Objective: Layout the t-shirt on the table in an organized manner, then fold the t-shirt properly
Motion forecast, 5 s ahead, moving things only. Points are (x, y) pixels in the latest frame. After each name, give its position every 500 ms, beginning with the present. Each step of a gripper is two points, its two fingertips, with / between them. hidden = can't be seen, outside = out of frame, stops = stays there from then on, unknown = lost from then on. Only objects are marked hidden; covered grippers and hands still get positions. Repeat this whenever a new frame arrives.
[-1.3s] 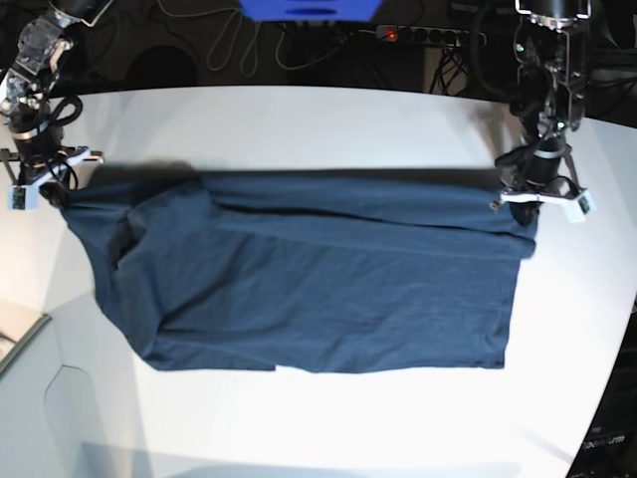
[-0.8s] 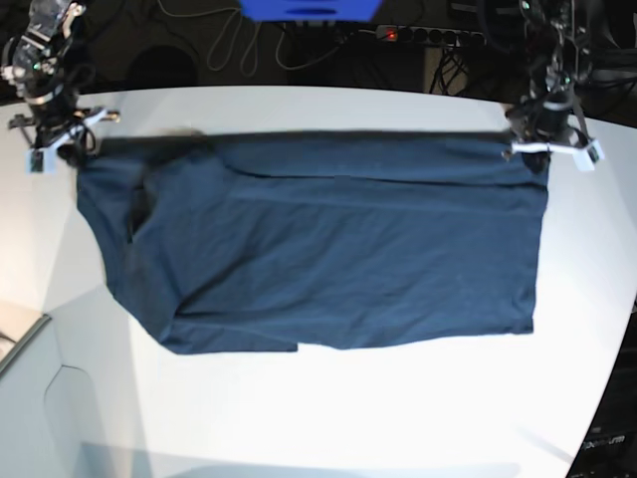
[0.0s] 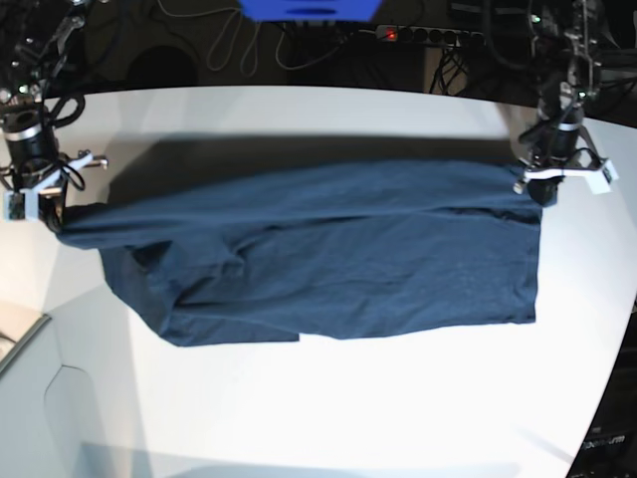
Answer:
dark blue t-shirt: (315, 251) (315, 222) (319, 211) (321, 204) (321, 204) (321, 204) (321, 204) (321, 204) (310, 211) (303, 216) (303, 215)
robot's left gripper: (545, 197)/(544, 199) (537, 139)/(535, 140) (551, 134)/(550, 136) (551, 138)/(550, 140) (559, 134)/(547, 150) (556, 139)/(544, 155) (556, 139)/(544, 155) (557, 141)/(545, 157) (556, 141)/(544, 157) (556, 150)/(544, 166) (549, 148)/(537, 164)
robot's right gripper: (60, 227)/(58, 227) (80, 160)/(78, 160) (82, 131)/(81, 131) (91, 122)/(74, 122) (80, 193)/(54, 193) (196, 307)/(170, 316) (203, 317)/(174, 324) (183, 300)/(153, 301) (149, 311)/(147, 310) (134, 307)/(132, 307) (134, 308)/(133, 308)

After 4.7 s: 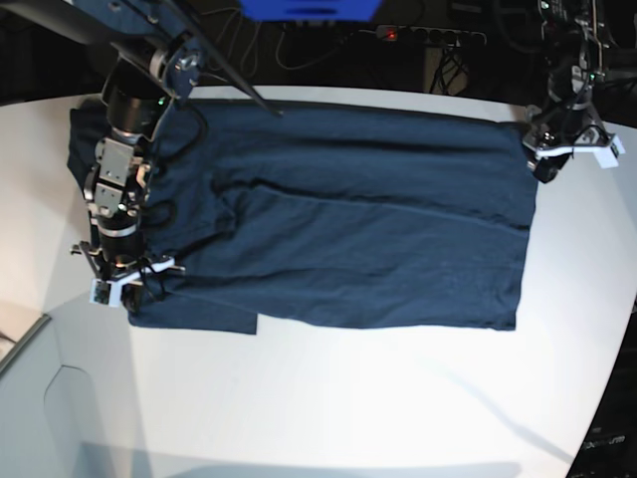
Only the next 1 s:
robot's left gripper: (556, 162)/(543, 178) (550, 144)/(539, 159) (532, 147)/(531, 148)

